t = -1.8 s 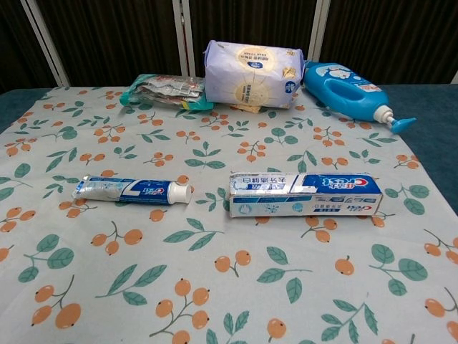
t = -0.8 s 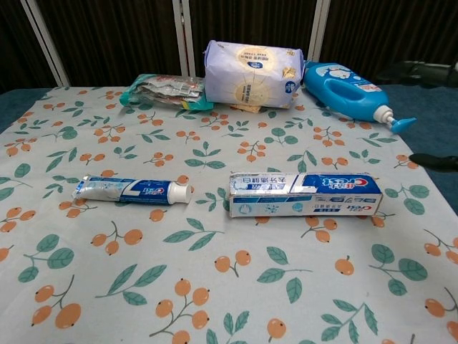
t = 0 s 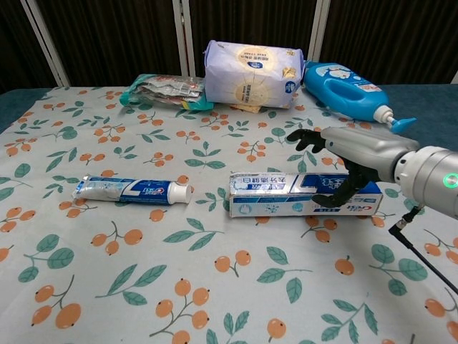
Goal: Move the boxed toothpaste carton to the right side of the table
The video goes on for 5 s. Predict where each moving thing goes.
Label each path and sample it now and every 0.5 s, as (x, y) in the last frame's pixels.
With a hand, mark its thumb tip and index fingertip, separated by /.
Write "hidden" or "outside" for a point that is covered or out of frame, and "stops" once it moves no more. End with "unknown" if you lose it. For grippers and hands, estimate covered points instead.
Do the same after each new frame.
blue and white toothpaste carton: (306, 194) (307, 196) (328, 176) (382, 134) (392, 119) (396, 114) (399, 112) (397, 108) (390, 102) (391, 91) (389, 86)
toothpaste tube with white cap: (132, 191) (132, 191) (132, 191) (132, 191) (132, 191) (134, 190) (136, 177) (140, 107) (192, 29) (233, 17) (270, 12)
left robot hand: outside outside outside outside (77, 186)/(110, 145) (94, 201)/(120, 170) (112, 186)/(125, 165) (114, 112)/(128, 92) (160, 27)/(177, 7) (197, 14)/(214, 1) (231, 5)/(247, 0)
right robot hand: (314, 199)/(288, 138) (315, 206)/(301, 173) (335, 184)/(323, 147) (393, 146)/(384, 103) (404, 132)/(398, 88) (407, 127)/(403, 84) (409, 125)/(405, 81) (408, 122)/(405, 78) (402, 119)/(401, 71) (405, 107)/(406, 59) (405, 102)/(408, 53)

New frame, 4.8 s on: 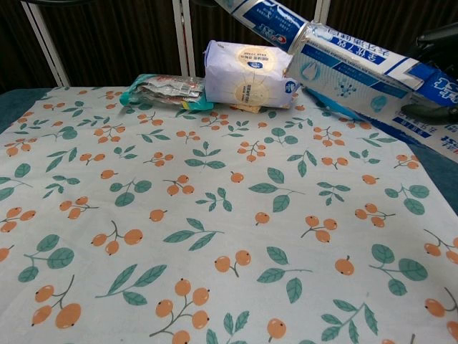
blue and white toothpaste carton: (388, 92) (390, 76) (429, 29) hidden hidden hidden hidden hidden hidden (455, 1) (444, 6)
toothpaste tube with white cap: (252, 9) (298, 16) hidden hidden hidden hidden hidden hidden hidden hidden hidden
left robot hand: (215, 4)/(232, 0) (255, 7)/(270, 0) outside outside outside outside outside outside outside outside outside
right robot hand: (403, 110)/(405, 60) (408, 92)/(413, 42) (429, 33)/(445, 0) outside outside outside outside outside outside outside outside

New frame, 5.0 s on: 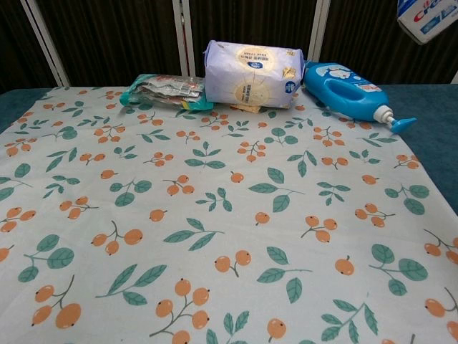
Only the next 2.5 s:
blue and white toothpaste carton: (444, 6) (449, 11) (454, 82) (450, 145) (425, 197) (402, 224)
right robot hand: outside outside outside outside (430, 203)/(411, 140) (403, 225)/(369, 148)

